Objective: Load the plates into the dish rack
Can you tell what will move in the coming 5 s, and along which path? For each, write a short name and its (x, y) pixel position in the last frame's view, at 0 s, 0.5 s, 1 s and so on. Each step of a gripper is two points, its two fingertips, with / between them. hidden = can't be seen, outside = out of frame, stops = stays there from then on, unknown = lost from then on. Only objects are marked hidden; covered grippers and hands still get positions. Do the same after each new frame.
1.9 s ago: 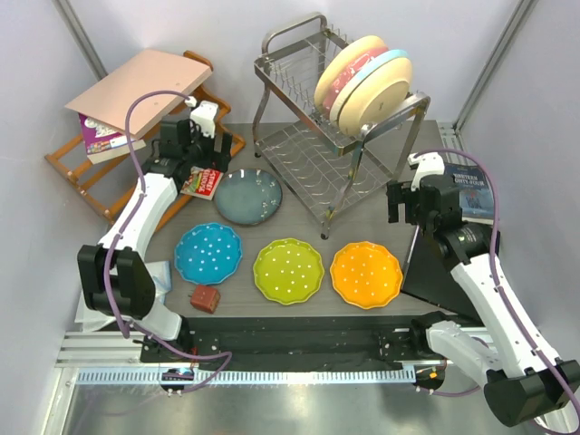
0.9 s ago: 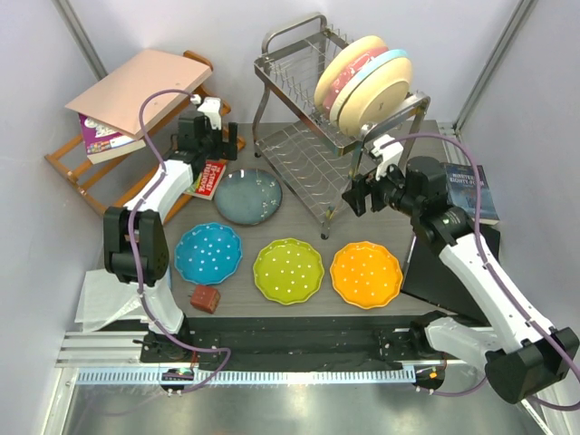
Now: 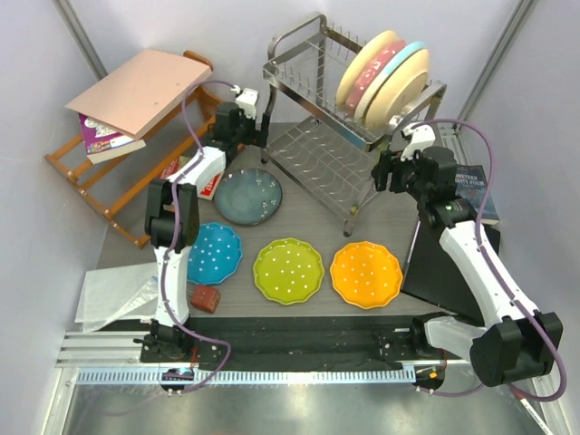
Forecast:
metal dish rack with pastel plates: (347, 125) (364, 118) (373, 114) (378, 112) (386, 107) (393, 103) (397, 101) stops
robot's left gripper: (243, 125)/(268, 133) (264, 134)/(288, 142) (280, 137)/(299, 144) (292, 156)/(308, 162) (295, 160)/(311, 167) (288, 168)/(306, 174) (279, 171)/(299, 178) (271, 177)/(296, 185) (243, 197)/(270, 207) (240, 234)/(262, 241) (248, 252)/(266, 259)
robot's right gripper: (375, 171)/(399, 167) (414, 155)/(442, 155) (428, 152)/(446, 153) (434, 149)/(443, 150) (447, 137)/(455, 138) (455, 128)/(463, 130) (458, 125)/(465, 126) (459, 122)/(473, 124) (416, 181)/(446, 178) (348, 229)/(366, 221) (333, 234)/(349, 225)

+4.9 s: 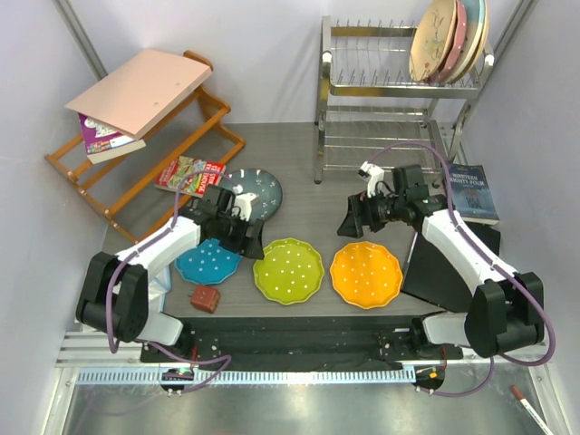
green polka-dot plate: (288, 271) (288, 271) (287, 268) (285, 254) (285, 249) stops
robot's left gripper: (245, 249)/(263, 257) (254, 254)/(268, 259) (266, 247)/(269, 248) (274, 223)/(278, 224) (254, 213)/(268, 218) (248, 235)/(260, 238) (251, 247)/(255, 248) (258, 246)/(258, 246) (257, 241)/(257, 241) stops
robot's right gripper: (338, 232)/(355, 223) (325, 235)/(341, 226) (318, 235)/(335, 229) (314, 224)/(331, 218) (315, 228)/(332, 224) (310, 233)/(326, 229) (305, 237)/(318, 234) (302, 238)/(312, 236) (302, 239)/(311, 238) (301, 240)/(310, 239) (301, 240)/(307, 241)

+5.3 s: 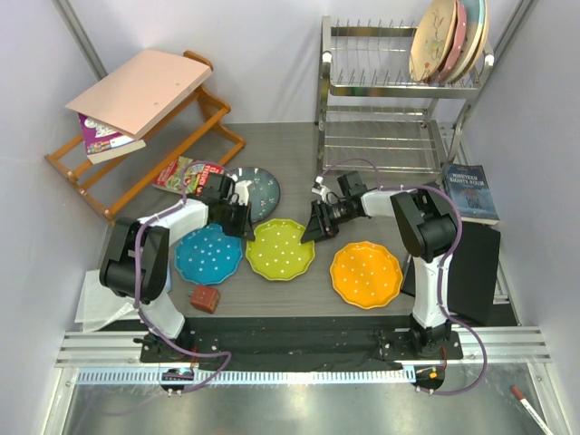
green polka-dot plate: (280, 250) (283, 248) (282, 252) (304, 224) (332, 106) (393, 32) (433, 23) (419, 34) (417, 38) stops
robot's left gripper: (255, 238)/(255, 238) (258, 236)/(259, 236) (258, 234)/(265, 235) (220, 186)/(244, 192) (199, 188)/(230, 194) (181, 186)/(215, 189) (183, 184)/(217, 183) (184, 187)/(218, 186) (187, 190)/(221, 189) (189, 191)/(221, 191) (253, 204)/(278, 212)
robot's right gripper: (300, 242)/(305, 244) (300, 241)/(305, 243) (298, 243)/(301, 244) (317, 223)/(321, 221) (350, 104)/(358, 99) (418, 9)/(430, 9) (457, 19)/(469, 20) (435, 34)/(445, 34) (427, 35)/(437, 35) (413, 26)/(441, 28) (428, 31)/(465, 34)

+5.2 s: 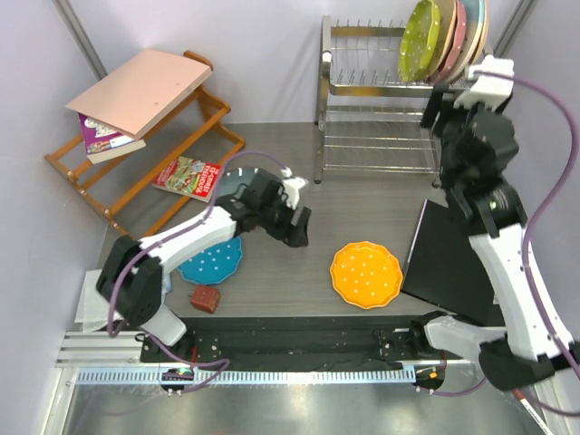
orange polka-dot plate: (366, 275) (366, 275) (356, 271) (330, 261) (309, 252) (310, 258) (310, 265) (307, 259) (307, 256) (313, 252) (325, 241)
robot's left gripper: (288, 231)/(307, 242) (322, 255)/(337, 268) (319, 248)/(335, 261) (276, 225)/(294, 235) (261, 238)/(281, 245) (279, 255)/(282, 255) (285, 251)/(285, 251) (280, 243)/(280, 243) (285, 242)/(285, 242) (286, 242)/(287, 242) (264, 222)/(280, 224)
robot's right gripper: (434, 93)/(471, 96) (392, 193)/(426, 191) (381, 201)/(413, 198) (357, 238)/(381, 232) (337, 242)/(355, 246) (327, 236)/(340, 243) (326, 241)/(335, 247) (326, 247)/(335, 253) (321, 247)/(328, 254) (327, 249)/(330, 252) (339, 235)/(343, 236)

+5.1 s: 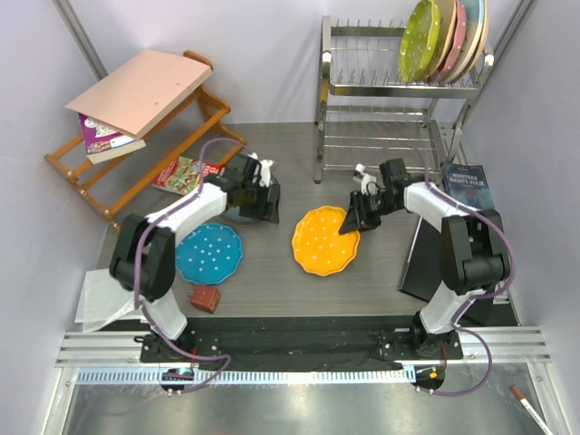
orange polka-dot plate: (326, 240) (365, 111) (410, 9) (402, 32) (405, 37) stops
robot's left gripper: (262, 217)/(278, 220) (236, 180)/(266, 193) (228, 181)/(258, 194) (226, 184)/(257, 196) (228, 187)/(259, 198) (229, 190)/(260, 201) (228, 190)/(259, 201) (227, 187)/(257, 199) (250, 200)/(255, 204) (252, 208)/(252, 208) (264, 209)/(264, 209)
robot's right gripper: (341, 232)/(345, 232) (377, 90)/(385, 86) (436, 0)/(447, 1) (424, 14)/(435, 15) (415, 19)/(426, 19) (409, 25)/(418, 24) (403, 17)/(424, 17) outside (365, 115)/(398, 108) (344, 194)/(368, 190) (339, 219)/(359, 219)

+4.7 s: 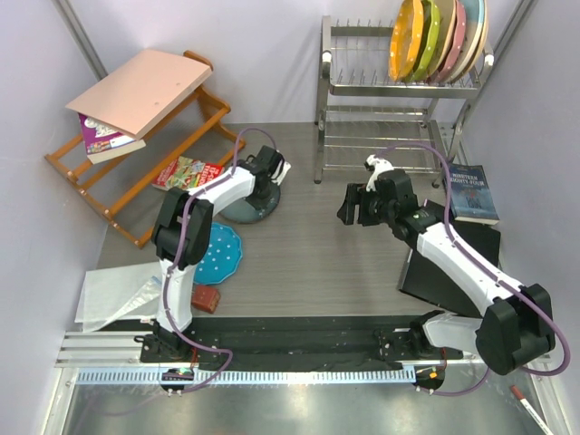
dark grey-teal plate: (246, 195) (249, 197) (251, 199) (252, 199) (253, 200) (266, 209) (305, 235) (306, 236) stops
robot's left gripper: (258, 208)/(258, 208) (286, 223)/(286, 224) (292, 226)/(301, 236) (276, 219)/(283, 229) (271, 215)/(272, 215) (290, 229)/(291, 230) (332, 258)/(337, 268) (316, 221)/(332, 243) (251, 223)/(267, 221) (273, 235)/(281, 233) (282, 236)/(284, 236)
robot's right gripper: (339, 213)/(360, 212) (345, 222)/(366, 224) (356, 225)/(376, 229) (357, 229)/(377, 233) (359, 234)/(379, 239) (361, 233)/(382, 238) (372, 231)/(395, 235) (361, 231)/(383, 235) (346, 239)/(363, 247) (340, 231)/(355, 242) (329, 226)/(339, 235)

